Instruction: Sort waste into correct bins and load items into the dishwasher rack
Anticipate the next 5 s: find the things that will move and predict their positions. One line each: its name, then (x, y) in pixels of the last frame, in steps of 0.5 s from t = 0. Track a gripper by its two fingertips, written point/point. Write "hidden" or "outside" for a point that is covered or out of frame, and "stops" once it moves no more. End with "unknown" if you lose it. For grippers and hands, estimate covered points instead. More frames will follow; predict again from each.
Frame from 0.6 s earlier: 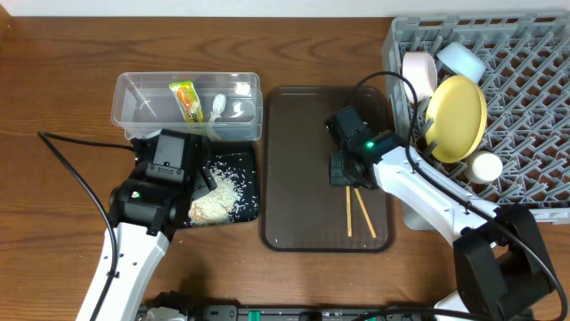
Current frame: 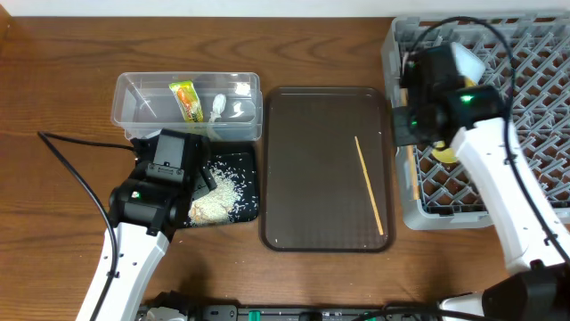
wooden chopstick: (410, 144) (415, 148) (418, 151) stops
wooden chopstick: (369, 185) (369, 185) (369, 185) (369, 185) (368, 185) (368, 185) (379, 139) (421, 146) (418, 152) stops
robot's left gripper: (156, 187)/(196, 169) (156, 187)/(196, 169) (156, 187)/(196, 169) (156, 187)/(196, 169) (157, 187)/(197, 170) (157, 187)/(197, 170) (157, 187)/(197, 170) (157, 187)/(197, 170) (157, 181)/(202, 169) (168, 196)/(215, 192) (158, 204)/(210, 203)
robot's right gripper: (405, 129)/(405, 129) (417, 128)/(424, 128) (398, 130)/(408, 129) (366, 171)/(376, 169) (363, 191)/(374, 190) (370, 193)/(370, 193) (380, 149)/(380, 149) (423, 140)/(427, 140) (411, 133)/(432, 134) (421, 134)/(456, 136) (421, 191)/(470, 195)

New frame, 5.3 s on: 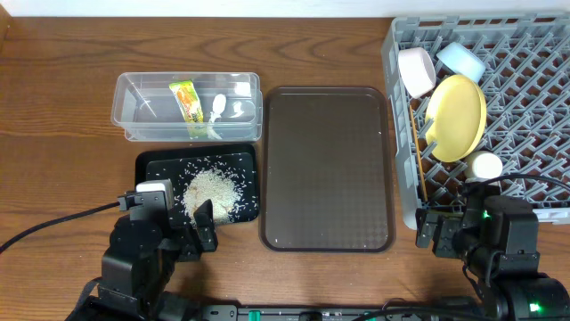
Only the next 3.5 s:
robot's left gripper: (158, 204)/(210, 203) (159, 204)/(210, 203) (160, 204)/(211, 203) (160, 204)/(211, 203) (160, 205)/(211, 204) (159, 208)/(210, 206) (143, 184)/(192, 178) (152, 182)/(198, 179)
robot's right gripper: (419, 212)/(467, 217) (424, 180)/(475, 181) (431, 175)/(484, 174) (413, 184)/(462, 181) stops

